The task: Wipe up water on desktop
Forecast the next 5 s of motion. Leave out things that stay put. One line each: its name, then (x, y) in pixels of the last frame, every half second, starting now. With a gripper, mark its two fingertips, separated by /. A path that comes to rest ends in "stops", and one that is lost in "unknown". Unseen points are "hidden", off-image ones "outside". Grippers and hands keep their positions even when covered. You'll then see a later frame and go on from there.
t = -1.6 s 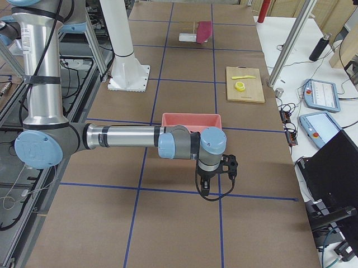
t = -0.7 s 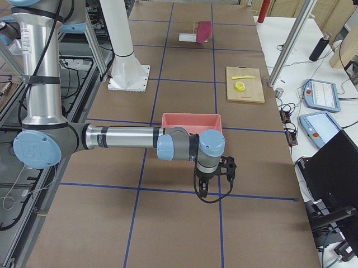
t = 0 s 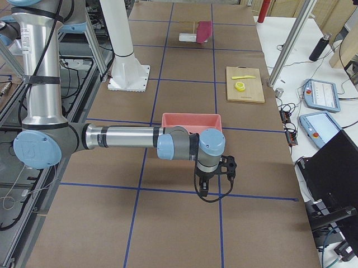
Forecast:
pink cloth: (204, 31) (204, 31) (204, 31) (204, 31) (204, 31) (204, 31) (204, 31) (204, 31) (204, 31) (206, 24) (210, 18)
robot's left gripper: outside outside outside outside/(214, 0) (213, 11)/(215, 13) (210, 20)/(212, 21) (208, 21)/(210, 22) (207, 22)/(208, 23) (207, 23)/(207, 23) (209, 16)/(209, 16) (212, 7)/(213, 7)
robot's right gripper: (203, 172)/(203, 192) (203, 172)/(203, 192) (203, 170)/(203, 190) (204, 168)/(204, 188) (204, 167)/(204, 187) (204, 167)/(204, 187) (204, 167)/(204, 186) (204, 166)/(205, 186) (204, 166)/(205, 186) (205, 166)/(205, 186) (206, 162)/(208, 181)

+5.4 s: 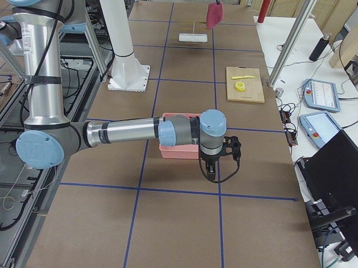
pink cloth: (214, 15) (220, 23) (224, 31) (225, 40) (220, 48) (213, 57) (205, 65) (202, 68) (200, 70) (199, 69) (201, 72)
robot's left gripper: (220, 5)/(220, 4) (228, 9)/(228, 9) (227, 21)/(228, 20) (226, 31)/(226, 31) (222, 39)/(223, 39) (216, 50)/(217, 50) (209, 56)/(210, 56) (205, 58)/(205, 58) (203, 59)/(204, 59) (203, 59)/(206, 59) (204, 49)/(214, 50)
robot's right gripper: (209, 155)/(212, 175) (214, 139)/(221, 156) (228, 101)/(237, 116) (219, 71)/(230, 81) (203, 59)/(213, 67) (195, 55)/(204, 62) (194, 56)/(203, 62) (194, 57)/(202, 63) (197, 60)/(199, 62) (198, 61)/(198, 61) (199, 64)/(200, 64)

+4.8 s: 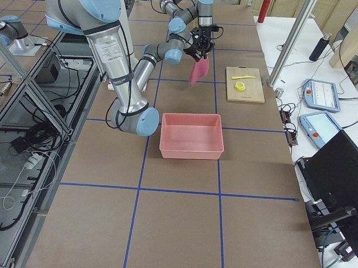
pink cloth: (199, 69) (203, 78) (208, 86) (206, 92) (204, 98) (203, 104) (190, 97) (176, 89) (178, 89) (188, 96) (198, 101)
robot's left gripper: (203, 55)/(211, 55) (207, 38)/(214, 40) (213, 22)/(214, 26) (211, 17)/(214, 22) (211, 15)/(214, 20) (213, 11)/(214, 16) (215, 7)/(217, 13) stops
robot's right gripper: (198, 62)/(199, 62) (202, 69)/(203, 70) (208, 78)/(209, 78) (210, 89)/(210, 89) (205, 98)/(205, 98) (192, 98)/(192, 98) (175, 86)/(175, 86) (168, 75)/(168, 75) (179, 82)/(179, 83) (193, 93)/(194, 93) (210, 101)/(210, 102)

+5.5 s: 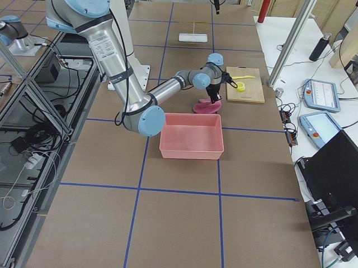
pink cloth: (207, 106) (189, 105) (172, 104) (172, 103) (185, 104) (200, 105) (205, 107) (204, 109) (204, 111) (200, 117) (195, 126)
robot's right gripper: (213, 103)/(213, 103) (197, 100)/(197, 100) (175, 97)/(175, 98) (172, 98)/(173, 99) (194, 100)/(194, 101) (209, 99)/(210, 100) (221, 89)/(221, 90) (229, 75)/(229, 76) (216, 91)/(216, 91) (195, 115)/(195, 116) (189, 116)/(190, 123)

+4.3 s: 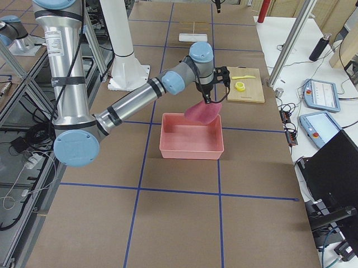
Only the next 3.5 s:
pink cloth: (203, 112) (197, 122) (192, 131) (186, 140) stops
robot's left gripper: (217, 6)/(219, 13) (217, 6)/(218, 12) (217, 6)/(218, 12) (215, 3)/(216, 9) outside/(208, 2) outside outside outside
robot's right gripper: (202, 107)/(203, 107) (191, 118)/(191, 119) (187, 116)/(190, 128) (197, 134)/(200, 150) (199, 155)/(200, 173) (197, 164)/(196, 183) stops

